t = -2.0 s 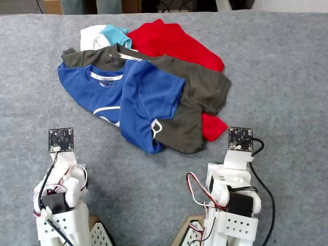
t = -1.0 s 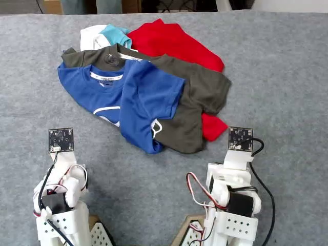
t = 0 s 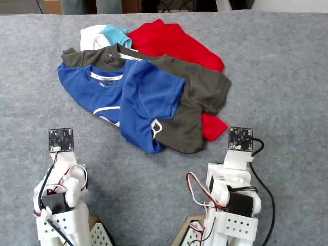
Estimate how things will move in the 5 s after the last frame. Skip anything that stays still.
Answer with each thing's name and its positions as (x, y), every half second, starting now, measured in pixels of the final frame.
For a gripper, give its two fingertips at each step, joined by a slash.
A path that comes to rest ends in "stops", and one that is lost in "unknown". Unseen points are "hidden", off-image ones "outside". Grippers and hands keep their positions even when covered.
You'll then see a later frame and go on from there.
blue T-shirt: (126, 98) (126, 98) (126, 98) (126, 98) (126, 98) (126, 98) (125, 98) (121, 99) (129, 80) (172, 67) (255, 79)
dark olive T-shirt: (153, 94) (153, 94) (153, 94) (153, 94) (153, 94) (153, 94) (153, 94) (153, 94) (155, 89) (156, 86) (155, 94)
right gripper: (221, 167)/(227, 167) (221, 167)/(227, 167) (221, 167)/(227, 167) (199, 155)/(208, 154) (168, 123)/(176, 119) (139, 102)/(152, 95) (123, 89)/(139, 82) (127, 79)/(134, 75) (144, 52)/(149, 49) (194, 32)/(201, 30) (281, 39)/(287, 39)

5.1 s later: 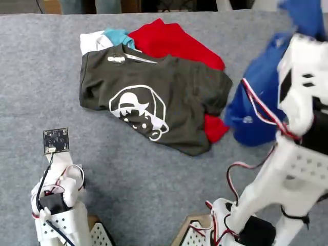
blue T-shirt: (272, 82) (254, 118) (251, 123) stops
dark olive T-shirt: (155, 95) (155, 95) (155, 95) (155, 95) (144, 97) (117, 101) (86, 105) (42, 111) (34, 114) (25, 120) (10, 140)
red T-shirt: (179, 72) (179, 72) (179, 72) (179, 72) (170, 75) (145, 84) (118, 92) (77, 99) (67, 100) (50, 99) (10, 99)
white and turquoise T-shirt: (113, 48) (113, 48) (113, 48) (113, 48) (105, 49) (87, 52) (66, 55) (34, 58) (28, 59) (23, 57) (9, 55)
left gripper: (70, 175)/(78, 175) (65, 155)/(85, 152) (80, 122)/(107, 120) (111, 95)/(144, 95) (110, 84)/(137, 83) (84, 83)/(98, 82) (63, 82)/(68, 81) outside (49, 85)/(70, 82) (63, 98)/(72, 97) outside
right gripper: (298, 40)/(304, 41) (262, 111)/(276, 116) (252, 138)/(259, 141) stops

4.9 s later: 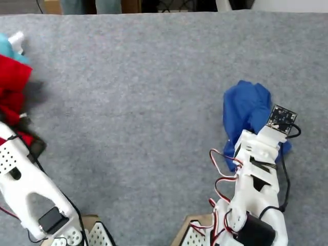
blue T-shirt: (251, 123) (250, 123) (230, 98) (122, 90) (154, 100) (205, 119) (228, 128) (226, 130) (215, 130) (207, 131) (200, 135)
dark olive T-shirt: (10, 141) (8, 134) stops
red T-shirt: (9, 97) (15, 104) stops
left gripper: outside (4, 88)/(26, 78) (8, 105)/(35, 93) (19, 131)/(49, 122) (49, 128)/(79, 122) (91, 127)/(118, 126) (133, 122)/(153, 123) (154, 122)/(165, 123) (141, 132)/(147, 133) (130, 135)/(134, 136) (121, 144)/(126, 146)
right gripper: (254, 138)/(260, 141) (252, 136)/(257, 138) (197, 93)/(204, 91) (112, 35)/(118, 28) (203, 66)/(208, 65) (270, 113)/(275, 115) (303, 129)/(312, 134) (287, 120)/(301, 125) (232, 108)/(249, 104) (214, 105)/(226, 99) (227, 112)/(235, 109)

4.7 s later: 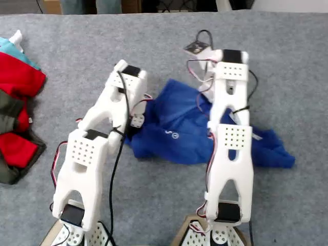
blue T-shirt: (204, 131) (198, 138) (192, 146) (195, 153) (195, 153) (195, 152) (196, 151) (198, 147) (200, 144) stops
left gripper: (126, 134)/(131, 136) (118, 150)/(123, 152) (111, 167)/(115, 169) (108, 177)/(112, 179) (108, 177)/(112, 180) (108, 177)/(112, 179) (109, 171)/(114, 174) (124, 151)/(129, 152) (138, 130)/(143, 130) (149, 115)/(154, 115) (142, 112)/(147, 112)
right gripper: (217, 107)/(224, 103) (234, 116)/(242, 113) (250, 126)/(259, 124) (225, 108)/(245, 102) (216, 106)/(233, 102) (219, 105)/(227, 103) (227, 104)/(232, 104) (243, 101)/(248, 101) (260, 98)/(265, 99) (272, 96)/(277, 97) (269, 97)/(274, 99)

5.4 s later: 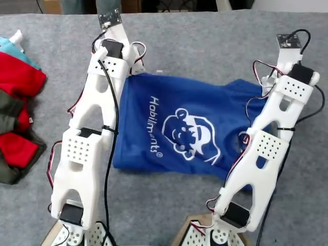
blue T-shirt: (194, 129) (194, 131) (197, 137) (195, 146) (194, 146) (194, 146) (194, 146) (194, 146) (194, 146) (193, 134) (192, 121)
left gripper: (131, 76)/(136, 75) (123, 101)/(145, 99) (128, 132)/(140, 135) (123, 156)/(132, 159) (114, 134)/(133, 138) (117, 110)/(140, 106) (124, 102)/(144, 92) (129, 102)/(142, 94) (132, 101)/(139, 97) (126, 84)/(131, 82) (118, 63)/(123, 61)
right gripper: (264, 96)/(270, 98) (265, 97)/(270, 99) (265, 97)/(270, 99) (262, 100)/(268, 101) (262, 101)/(267, 102) (262, 101)/(267, 103) (262, 101)/(267, 103) (261, 101)/(267, 103) (261, 101)/(266, 103) (260, 85)/(265, 86) (258, 65)/(263, 66)

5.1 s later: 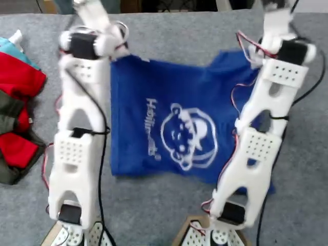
blue T-shirt: (192, 118) (180, 72) (191, 99) (181, 122) (171, 108) (170, 100) (172, 108) (175, 124) (176, 127) (177, 131) (179, 133)
left gripper: (116, 59)/(121, 57) (54, 25)/(60, 23) (21, 67)/(31, 67) (58, 78)/(65, 78) (80, 48)/(86, 47) (90, 47)/(96, 47) (96, 67)/(102, 67) (107, 99)/(112, 99) (102, 114)/(107, 115) (99, 138)/(104, 139) (96, 145)/(102, 146)
right gripper: (257, 60)/(262, 61) (283, 5)/(290, 5) (311, 21)/(319, 21) (270, 16)/(277, 15) (234, 21)/(240, 19) (222, 21)/(228, 19) (225, 43)/(231, 41) (235, 74)/(240, 72) (238, 90)/(243, 87) (238, 114)/(243, 111) (246, 142)/(251, 139)

